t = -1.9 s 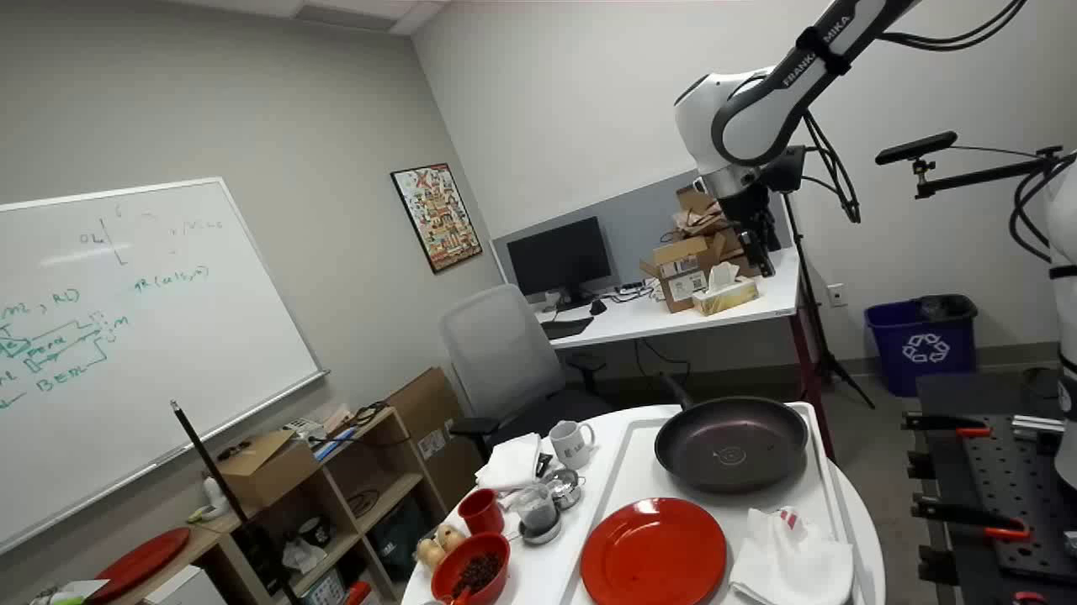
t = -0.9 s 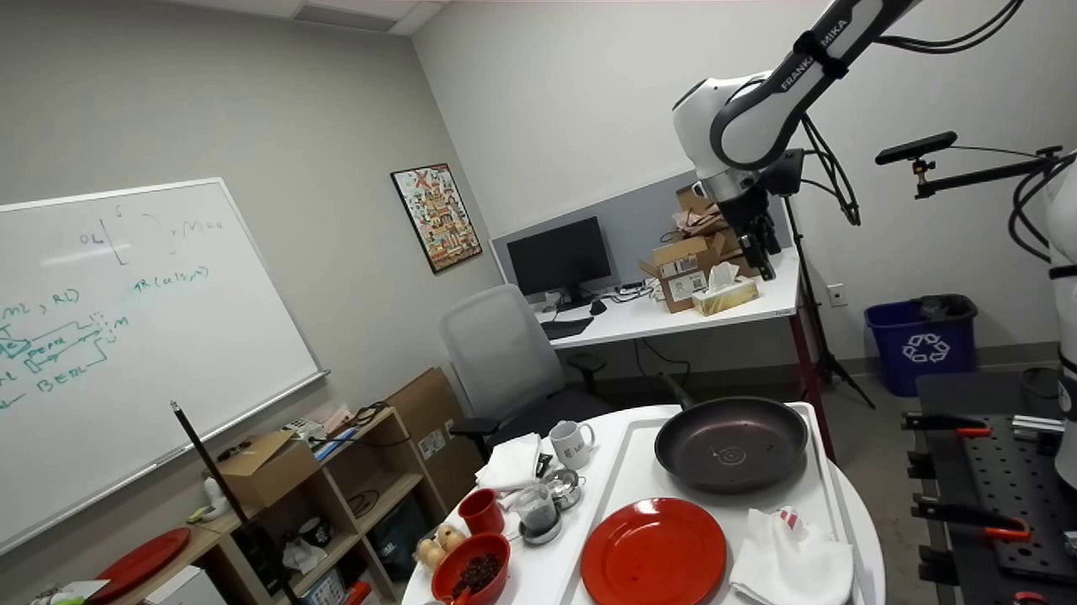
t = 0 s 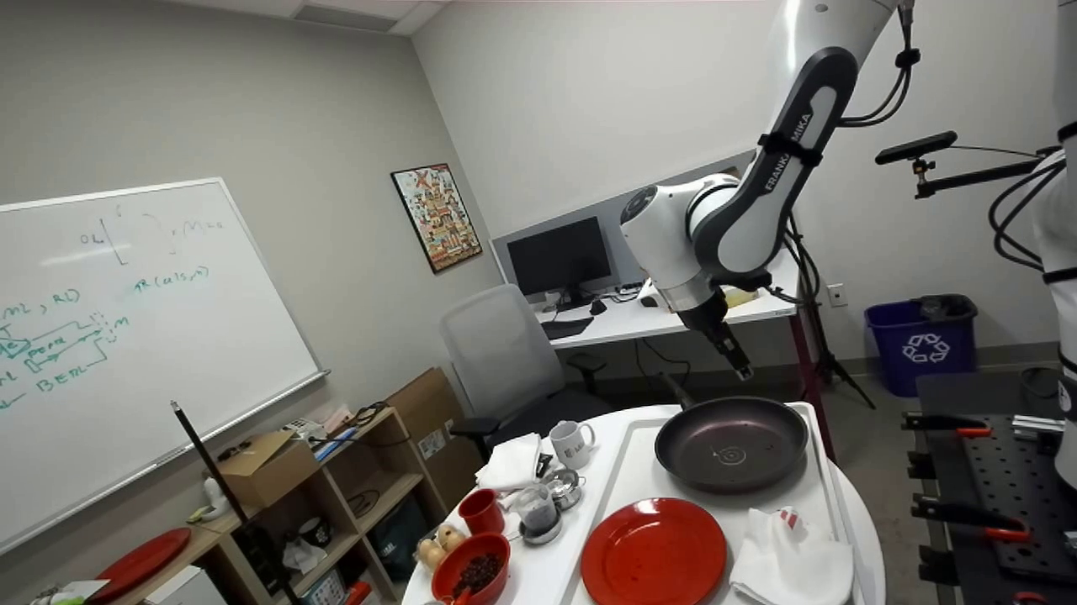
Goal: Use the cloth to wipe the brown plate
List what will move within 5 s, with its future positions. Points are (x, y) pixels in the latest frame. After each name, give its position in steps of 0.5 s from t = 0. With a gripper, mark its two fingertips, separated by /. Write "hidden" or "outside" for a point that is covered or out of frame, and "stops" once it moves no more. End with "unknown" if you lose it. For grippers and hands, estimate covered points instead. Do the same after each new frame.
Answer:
gripper: (721, 347)/(743, 374) (706, 403)/(744, 425) (721, 458)/(771, 468) (753, 488)/(805, 487) (774, 499)/(824, 494) (776, 510)/(827, 503) (763, 509)/(814, 499) (758, 513)/(810, 502) (746, 515)/(797, 506) stops

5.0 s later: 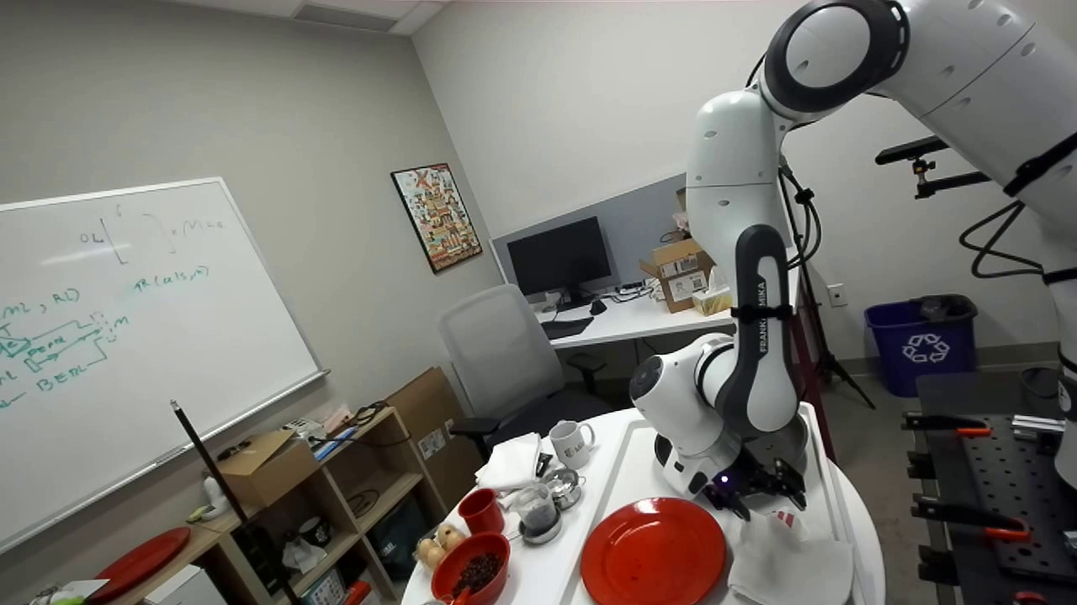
white cloth: (791, 563) (791, 563) (793, 564) (796, 566) (798, 575) (782, 584) (769, 590) (766, 592) (766, 592) (753, 584) (692, 558)
gripper: (747, 515)/(797, 506) (751, 529)/(802, 516) (764, 552)/(818, 539) (778, 556)/(807, 549) (788, 562)/(788, 562) (770, 581)/(770, 581) (755, 581)/(760, 581) (743, 578)/(765, 578) (750, 581)/(758, 580) (736, 569)/(744, 570) (684, 524)/(692, 527)

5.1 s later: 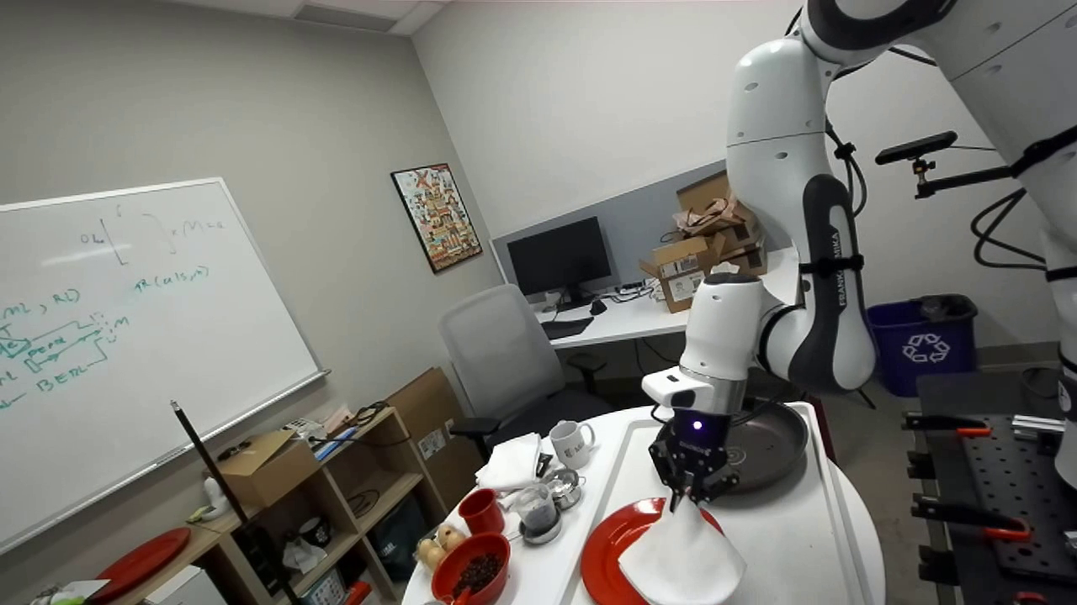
white cloth: (683, 555) (670, 545) (657, 535) (644, 526) (636, 530) (627, 533) (611, 537) (609, 542) (609, 548) (608, 558) (609, 566)
gripper: (676, 518)/(684, 521) (636, 478)/(641, 482) (649, 484)/(654, 487) (648, 498)/(652, 501) (649, 501)/(654, 504) (635, 506)/(639, 509) (622, 508)/(625, 511) (627, 518)/(630, 522) (628, 530)/(631, 533) (625, 538)/(629, 542) (626, 546)/(630, 550)

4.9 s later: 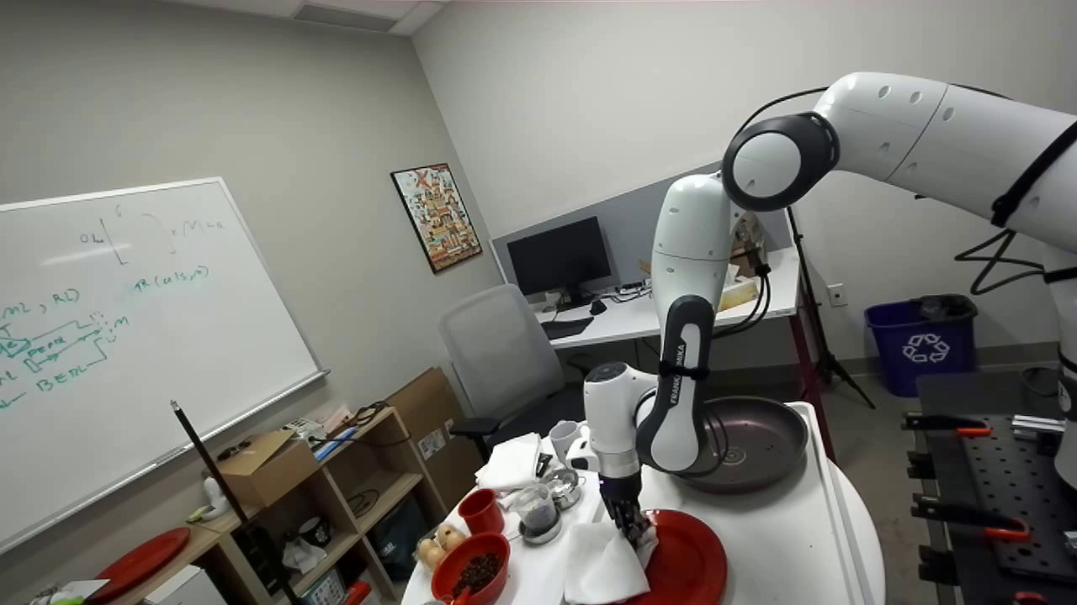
white cloth: (608, 563) (614, 574) (624, 584) (633, 588) (646, 592) (672, 598) (703, 602) (723, 601) (719, 585) (713, 574) (708, 564)
reddish-brown plate: (653, 568) (664, 578) (678, 585) (686, 587) (692, 589) (700, 590) (723, 590) (743, 587) (736, 563) stops
gripper: (625, 544)/(629, 547) (631, 555)/(635, 559) (640, 565)/(644, 569) (649, 569)/(654, 573) (660, 580)/(665, 584) (683, 597)/(689, 601) outside outside (735, 571)/(741, 573) (692, 532)/(698, 535) (714, 538)/(720, 540)

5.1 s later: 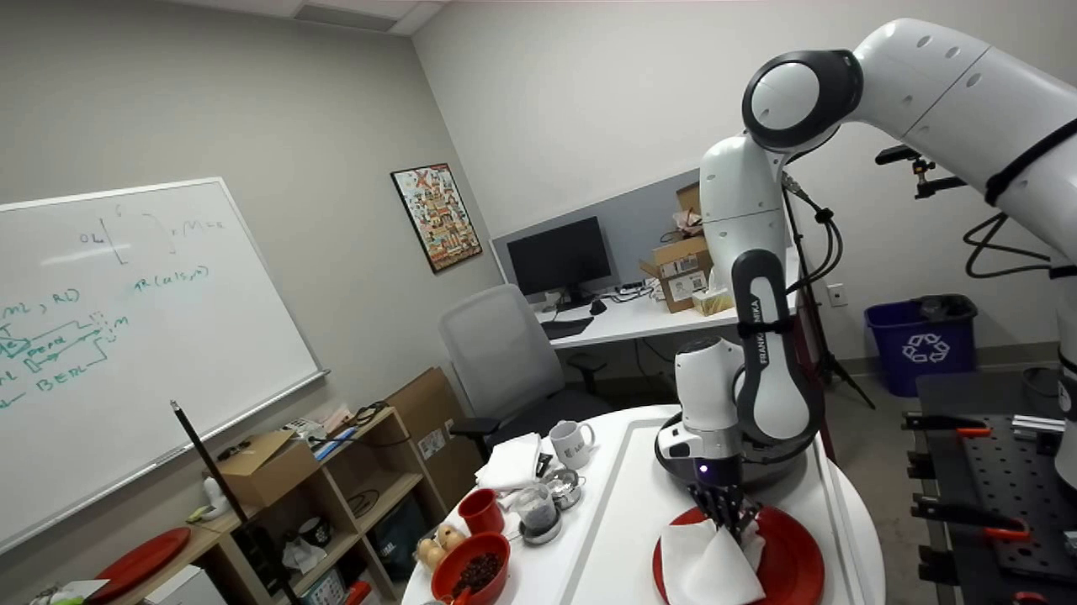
white cloth: (710, 565) (735, 579) (756, 590) (777, 597) (760, 593) (702, 576) (655, 550) (612, 520) (600, 508) (596, 502) (597, 499)
reddish-brown plate: (739, 563) (759, 573) (759, 573) (758, 573) (751, 572) (737, 570) stops
gripper: (724, 543)/(730, 546) (748, 560)/(755, 562) (769, 572)/(776, 574) (796, 588)/(804, 589) (771, 581)/(778, 582) (709, 550)/(716, 553) (667, 525)/(673, 529) (613, 491)/(618, 495) (615, 483)/(619, 487) (613, 482)/(615, 486) (611, 473)/(613, 477)

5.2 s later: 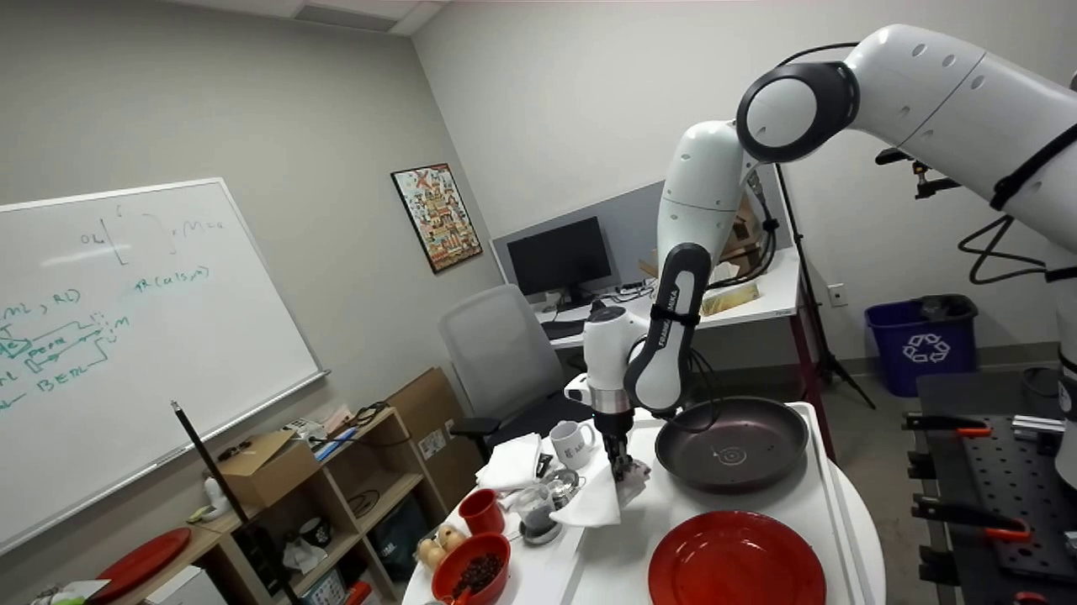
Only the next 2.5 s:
white cloth: (599, 497) (605, 506) (611, 513) stops
gripper: (615, 476)/(617, 479) (627, 493)/(628, 496) (633, 505)/(634, 509) (628, 501)/(635, 517) (611, 491)/(626, 519) (605, 472)/(621, 499)

